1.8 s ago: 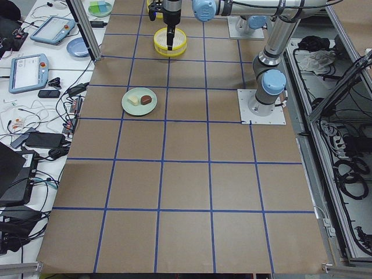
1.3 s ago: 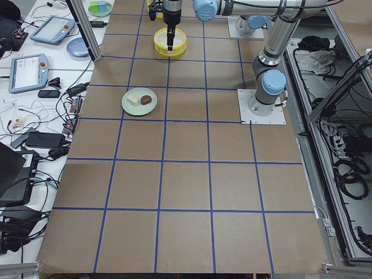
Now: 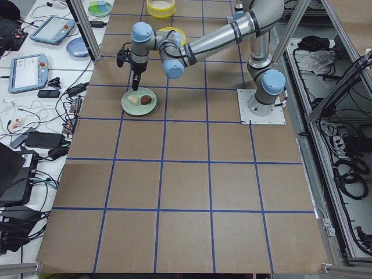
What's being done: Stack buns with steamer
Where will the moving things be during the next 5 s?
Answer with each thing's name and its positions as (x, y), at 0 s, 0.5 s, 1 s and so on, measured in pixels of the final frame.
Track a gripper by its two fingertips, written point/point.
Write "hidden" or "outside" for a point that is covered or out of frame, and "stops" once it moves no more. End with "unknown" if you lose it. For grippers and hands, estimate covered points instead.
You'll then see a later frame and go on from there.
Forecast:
pale cream bun: (133, 100) (133, 100) (133, 100) (133, 96) (134, 72) (141, 55) (154, 46) (163, 40) (164, 40) hidden hidden
yellow steamer tier: (161, 7) (161, 7) (161, 7) (161, 6) (162, 4) (162, 2) (160, 1) (159, 0) (159, 1) (162, 11) (165, 20)
robot's left gripper: (136, 90)/(139, 77) (132, 101)/(134, 89) (135, 106)/(136, 98) (134, 102)/(134, 100) (133, 76)/(133, 74) (146, 50)/(146, 49) (163, 39)/(162, 38) (172, 43)/(170, 38) (170, 41)/(166, 29) (156, 52)/(155, 40) (150, 75)/(150, 64)
robot's right gripper: outside outside outside outside outside outside outside outside outside outside (170, 11)/(170, 11)

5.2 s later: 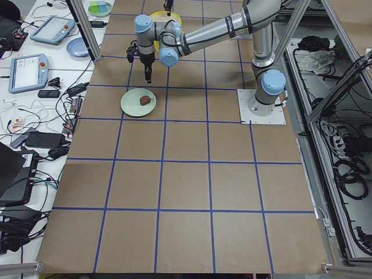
brown bun: (145, 101) (145, 101) (144, 100) (144, 98) (143, 94) (141, 87) (140, 79) (139, 74) stops
yellow steamer tier: (166, 24) (167, 29) (168, 31) stops
robot's left gripper: (150, 83)/(150, 72) (149, 99)/(147, 87) (149, 103)/(146, 92) (147, 101)/(146, 96) (143, 96)/(143, 94) (141, 87)/(141, 85) (141, 78)/(141, 77) stops
robot's right gripper: (170, 17)/(171, 16) (173, 22)/(173, 21) (174, 23)/(174, 22) (175, 23)/(176, 22) (176, 23)/(176, 22) (176, 22)/(176, 21) (175, 21)/(175, 20) (174, 22)/(175, 21) (175, 22)/(175, 21) (175, 23)/(176, 22) (173, 23)/(176, 19)

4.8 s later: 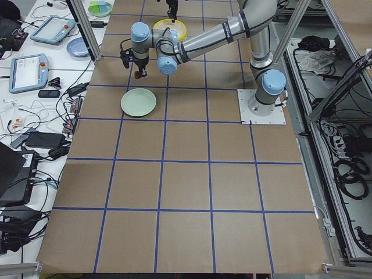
brown bun: (140, 74) (140, 71) (143, 65) (150, 51) (157, 37) (162, 26) (163, 27) (164, 27) (165, 27) (165, 27) hidden
robot's left gripper: (142, 76)/(142, 74) (142, 76)/(142, 74) (143, 65)/(142, 64) (148, 47)/(147, 46) (155, 31)/(154, 30) (163, 29)/(162, 27) (167, 31)/(161, 23) (168, 33)/(161, 21) (167, 36)/(162, 23) (158, 44)/(157, 32) (158, 52)/(158, 41)
robot's right gripper: (175, 24)/(176, 21) (169, 16)/(174, 9) outside outside stops

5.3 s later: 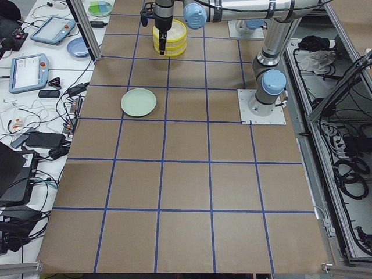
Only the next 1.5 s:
robot's left gripper: (162, 55)/(162, 43) (170, 50)/(171, 38) (174, 49)/(174, 37) (175, 49)/(175, 37)

